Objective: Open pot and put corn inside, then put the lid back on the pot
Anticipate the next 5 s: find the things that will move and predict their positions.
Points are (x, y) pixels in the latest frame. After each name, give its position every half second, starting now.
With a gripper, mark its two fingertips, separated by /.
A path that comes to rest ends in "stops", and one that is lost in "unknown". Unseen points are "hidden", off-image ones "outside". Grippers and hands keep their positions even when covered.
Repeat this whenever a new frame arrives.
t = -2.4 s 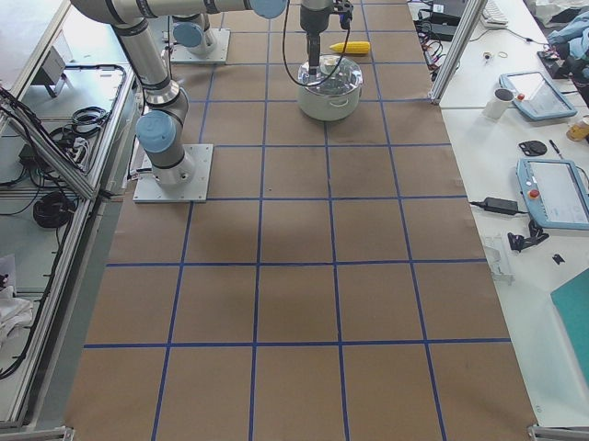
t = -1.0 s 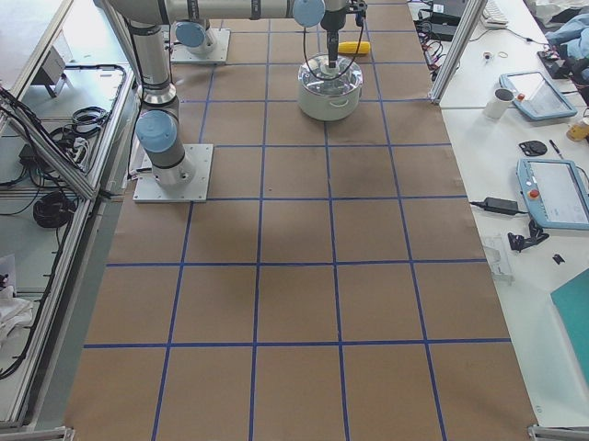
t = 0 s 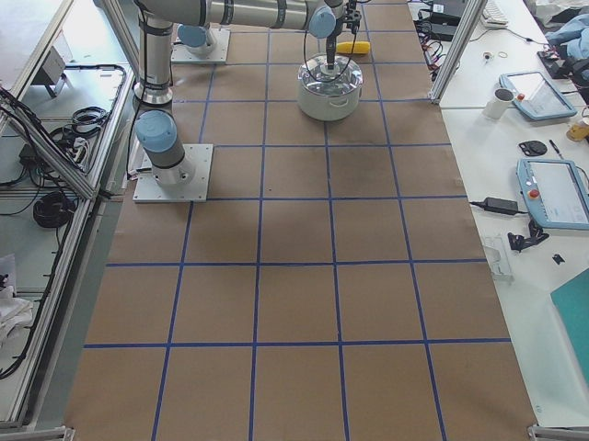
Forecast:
glass pot lid: (329, 74) (329, 74) (329, 74) (331, 71) (332, 68) (332, 66) (327, 67) (321, 68) (317, 69) stops
yellow corn cob: (351, 48) (351, 48) (351, 48) (349, 38) (347, 27) (345, 20) (339, 34) (332, 48) (328, 60) (329, 69) (330, 78)
robot's left gripper: (349, 23)/(348, 33) (352, 40)/(351, 50) (352, 47)/(352, 57) (351, 50)/(351, 55) (346, 36)/(348, 41) (341, 23)/(343, 27) (335, 28)/(336, 32) (325, 47)/(325, 51) (330, 66)/(330, 70) (334, 78)/(334, 82) (333, 79)/(332, 85)
robot's right gripper: (332, 57)/(331, 72) (331, 61)/(330, 74) (331, 65)/(331, 75) (331, 66)/(331, 75) (332, 64)/(332, 72) (335, 55)/(335, 63) (324, 52)/(325, 61) (319, 51)/(320, 60) (318, 56)/(320, 65) stops

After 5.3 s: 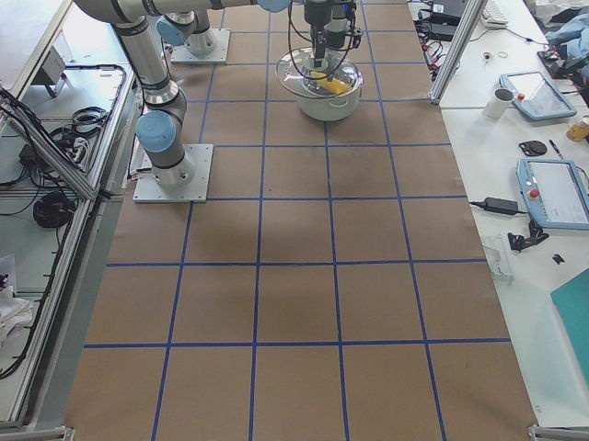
glass pot lid: (315, 72) (314, 72) (314, 71) (318, 67) (327, 59) (328, 62) (330, 65) (329, 68) (327, 73) stops
robot's left gripper: (332, 73)/(331, 84) (333, 48)/(332, 61) (334, 15)/(336, 27) outside/(332, 2) outside stops
robot's right gripper: (317, 58)/(318, 67) (315, 58)/(317, 67) (315, 57)/(317, 67) (318, 53)/(320, 62) (327, 46)/(328, 55) (333, 47)/(334, 55) (332, 52)/(332, 60) (330, 59)/(331, 67) (328, 63)/(328, 71) stops

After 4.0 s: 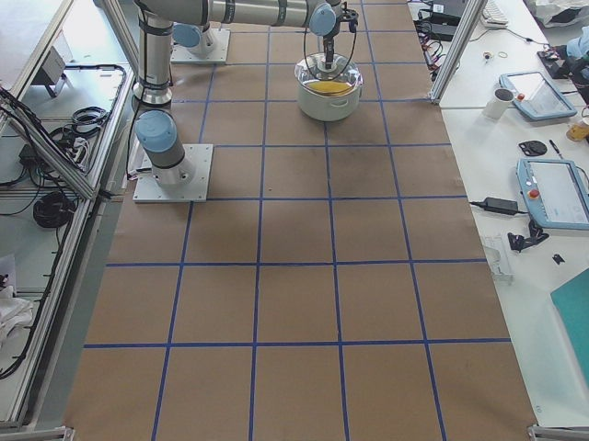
robot's right gripper: (328, 63)/(328, 71) (328, 64)/(329, 72) (330, 66)/(331, 73) (330, 66)/(331, 73) (332, 64)/(334, 72) (332, 64)/(333, 72) (331, 65)/(333, 72) (330, 66)/(332, 73) (330, 61)/(332, 74) (329, 50)/(331, 64) (316, 44)/(316, 60)

